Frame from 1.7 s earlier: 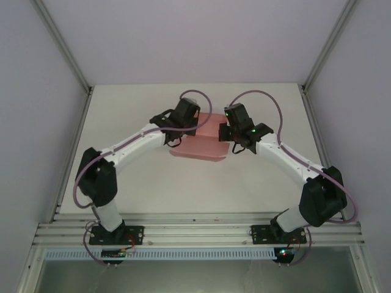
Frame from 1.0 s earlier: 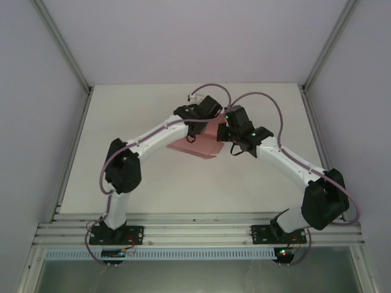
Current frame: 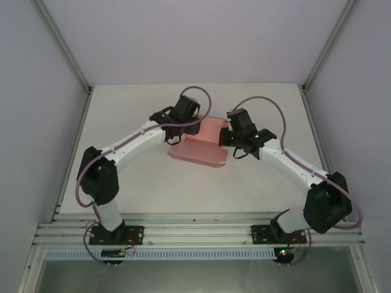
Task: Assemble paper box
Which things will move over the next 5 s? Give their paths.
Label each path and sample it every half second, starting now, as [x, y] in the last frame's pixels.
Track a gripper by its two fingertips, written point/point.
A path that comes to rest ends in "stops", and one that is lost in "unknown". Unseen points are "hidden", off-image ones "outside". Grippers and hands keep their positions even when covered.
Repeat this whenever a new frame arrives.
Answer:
pink paper box: [200, 141] [200, 150] [199, 157] [199, 156] [199, 154] [200, 154] [200, 155] [200, 158] [201, 160] [201, 159] [192, 152]
robot's left gripper: [183, 119]/[197, 122] [165, 124]/[186, 124] [145, 133]/[166, 129] [144, 134]/[165, 130] [141, 135]/[161, 131] [134, 137]/[155, 132] [134, 141]/[154, 136] [138, 142]/[157, 137] [136, 142]/[156, 137] stops
robot's right gripper: [222, 136]/[223, 136] [218, 144]/[219, 144] [214, 158]/[219, 158] [206, 147]/[226, 142] [196, 142]/[200, 127] [200, 137]/[200, 136] [219, 147]/[219, 147] [203, 163]/[205, 163] [200, 148]/[213, 140] [198, 151]/[202, 141] [210, 146]/[210, 145]

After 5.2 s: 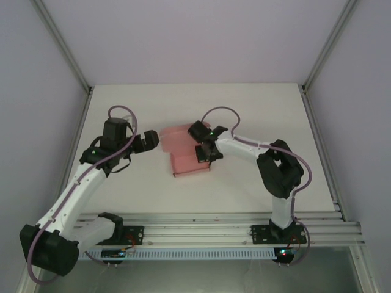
pink paper box: [188, 150] [188, 153] [188, 153] [190, 152] [191, 145] [190, 135] [189, 134] [191, 141] [190, 152] [187, 164] [186, 165]
robot's left gripper: [134, 140]/[155, 135] [143, 140]/[163, 139] [156, 138]/[173, 143] [168, 141]/[169, 141] [169, 135]/[169, 135] [173, 123]/[173, 123] [176, 122]/[176, 122] [175, 140]/[175, 140] [169, 146]/[181, 146] [154, 156]/[171, 151] [153, 169]/[169, 160]
robot's right gripper: [207, 158]/[208, 157] [198, 149]/[217, 147] [200, 133]/[211, 120] [207, 137]/[208, 135] [208, 132]/[209, 132] [208, 122]/[208, 122] [207, 122]/[207, 122] [207, 139]/[208, 139] [206, 144]/[208, 144] [204, 156]/[208, 155] [197, 166]/[212, 159]

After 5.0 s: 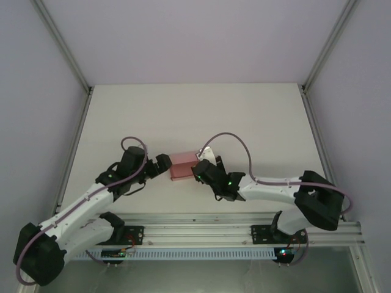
pink paper box: [186, 165] [186, 165] [189, 166] [194, 170] [193, 169] [194, 165] [199, 158] [203, 151] [206, 149] [208, 149] [204, 152]
robot's left gripper: [153, 169]/[169, 160] [153, 158]/[170, 149] [163, 165]/[177, 157] [174, 165]/[181, 162] [178, 161]/[178, 161] [179, 161]/[179, 161] [174, 153]/[180, 148] [180, 133]/[194, 148] [188, 142]/[198, 163] [195, 147]/[199, 157] [193, 149]/[196, 157]
robot's right gripper: [197, 166]/[211, 159] [202, 160]/[222, 149] [195, 160]/[213, 154] [199, 168]/[217, 163] [204, 151]/[221, 153] [198, 160]/[210, 166] [201, 154]/[206, 158] [212, 143]/[215, 151] [216, 144]/[219, 153] [214, 142]/[217, 153] [226, 128]/[233, 149]

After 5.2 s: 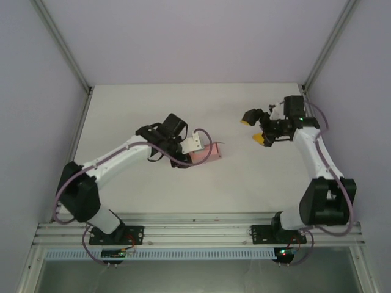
pink paper box: [202, 153] [198, 160] [198, 161] [197, 162] [197, 162] [197, 162] [198, 162] [199, 162] [198, 164] [197, 166] [195, 167]
robot's left gripper: [190, 153]/[192, 161] [188, 158]/[190, 165] [188, 158]/[190, 165] [188, 159]/[191, 165] [188, 159]/[191, 166] [188, 158]/[192, 166] [188, 158]/[192, 166] [190, 157]/[194, 165] [187, 150]/[197, 165] [169, 156]/[182, 166] [170, 159]/[178, 163]
robot's right gripper: [241, 122]/[252, 137] [223, 139]/[233, 133] [214, 147]/[218, 143] [213, 147]/[214, 147] [214, 150]/[214, 150] [214, 150]/[214, 150] [214, 150]/[214, 150] [216, 151]/[217, 151] [214, 152]/[214, 152] [214, 154]/[215, 154] [213, 155]/[213, 155]

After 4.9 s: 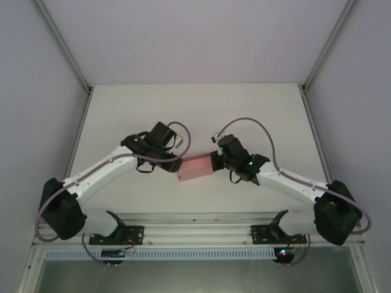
pink paper box: [195, 167] [195, 167] [196, 167] [196, 168] [197, 168] [199, 170] [203, 172] [206, 172] stops
robot's left gripper: [168, 157]/[178, 163] [177, 162]/[177, 162] [179, 162]/[179, 162] [180, 162]/[180, 162] [181, 163]/[181, 163] [183, 165]/[183, 165] [187, 166]/[188, 166] [188, 165]/[190, 165] [184, 168]/[194, 172] [180, 162]/[200, 165] [184, 171]/[190, 171]
robot's right gripper: [213, 156]/[213, 155] [213, 155]/[213, 155] [214, 158]/[214, 158] [215, 159]/[215, 159] [216, 160]/[216, 160] [217, 161]/[217, 161] [212, 170]/[224, 166] [222, 161]/[235, 160] [225, 165]/[233, 165] [225, 167]/[231, 169] [224, 168]/[227, 169]

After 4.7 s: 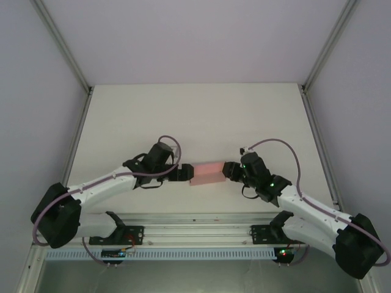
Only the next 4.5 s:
pink paper box: [207, 173] [206, 172] [206, 172] [205, 170] [204, 168] [203, 154] [203, 144] stops
robot's left gripper: [176, 172]/[193, 172] [188, 170]/[189, 170] [177, 159]/[193, 157] [135, 146]/[154, 139] [124, 156]/[144, 148] [120, 155]/[140, 148] [119, 157]/[139, 149] [121, 156]/[141, 149] [114, 147]/[136, 143] [106, 145]/[128, 142]
robot's right gripper: [225, 168]/[231, 169] [225, 168]/[226, 168] [224, 162]/[234, 163] [201, 170]/[208, 150] [205, 176]/[205, 166] [202, 154]/[202, 145] [202, 148]/[202, 135] [200, 162]/[202, 140] [246, 133]/[267, 127] [256, 149]/[276, 148]

